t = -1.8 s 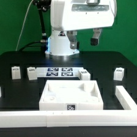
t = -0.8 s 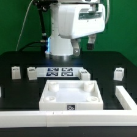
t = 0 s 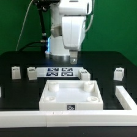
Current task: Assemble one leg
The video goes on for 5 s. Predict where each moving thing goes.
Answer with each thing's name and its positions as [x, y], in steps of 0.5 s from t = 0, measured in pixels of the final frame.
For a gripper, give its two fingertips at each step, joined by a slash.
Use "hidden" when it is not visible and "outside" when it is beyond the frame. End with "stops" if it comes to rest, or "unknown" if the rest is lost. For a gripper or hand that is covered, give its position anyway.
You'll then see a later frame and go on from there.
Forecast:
white square tabletop: [71, 96] [71, 96] [71, 96] [71, 96] [72, 96] [72, 97] [75, 97] [83, 98] [94, 100] stops
gripper: [75, 61]/[79, 56] [71, 66]/[67, 59] [71, 73]/[68, 66] [65, 90]/[64, 81] [65, 90]/[65, 82] [65, 86]/[65, 85] [65, 86]/[65, 86] [74, 87]/[74, 86] [83, 89]/[83, 88] [83, 91]/[83, 87] [83, 93]/[82, 84]

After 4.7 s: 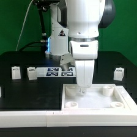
gripper: [83, 92]/[82, 85] [83, 93]/[82, 84] [84, 83]/[84, 75] [83, 78]/[86, 71] [78, 76]/[91, 71] [82, 75]/[102, 73] [84, 74]/[103, 74] [99, 72]/[118, 73] [101, 72]/[119, 72] [109, 71]/[127, 72] [108, 71]/[127, 71]

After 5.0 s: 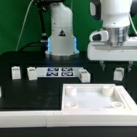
white table leg: [119, 74] [119, 74] [119, 74] [119, 74] [119, 74] [117, 74] [116, 73] [115, 67] [116, 62] [117, 59] [119, 55]
gripper: [108, 71]/[127, 71] [105, 70]/[123, 72] [107, 68]/[125, 70] [110, 68]/[128, 70] [109, 72]/[126, 74] [109, 73]/[124, 75] [113, 73]/[120, 74] [112, 71]/[120, 72] [112, 59]/[120, 60] [112, 60]/[121, 61] [114, 54]/[123, 54]

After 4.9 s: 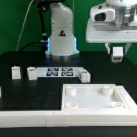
white table leg: [117, 55] [125, 57] [112, 58] [115, 65] [119, 71] [121, 75] [120, 77] [120, 82] [121, 87] [120, 90] [119, 91]
gripper: [112, 54]/[122, 54] [121, 55]/[130, 54] [108, 55]/[117, 55] [108, 55]/[117, 55] [110, 68]/[120, 67] [114, 72]/[125, 70] [112, 73]/[123, 72] [113, 76]/[124, 74] [115, 84]/[126, 83] [115, 88]/[126, 87] [110, 90]/[128, 88]

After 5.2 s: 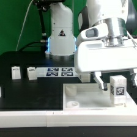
gripper: [107, 90]/[131, 88] [107, 90]/[131, 87] [106, 81]/[131, 78] [107, 83]/[131, 80] [105, 85]/[130, 81] [111, 84]/[127, 81] [113, 83]/[125, 82] [115, 82]/[127, 85] [112, 81]/[132, 86] [107, 84]/[135, 85] [107, 86]/[131, 83]

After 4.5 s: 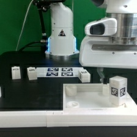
gripper: [107, 84]/[135, 85] [107, 86]/[131, 83] [113, 85]/[125, 84] [113, 84]/[126, 85] [116, 84]/[125, 87] [118, 83]/[124, 87] [110, 82]/[133, 89] [108, 84]/[135, 86] [107, 87]/[133, 84] [114, 86]/[126, 85] [114, 85]/[126, 86]

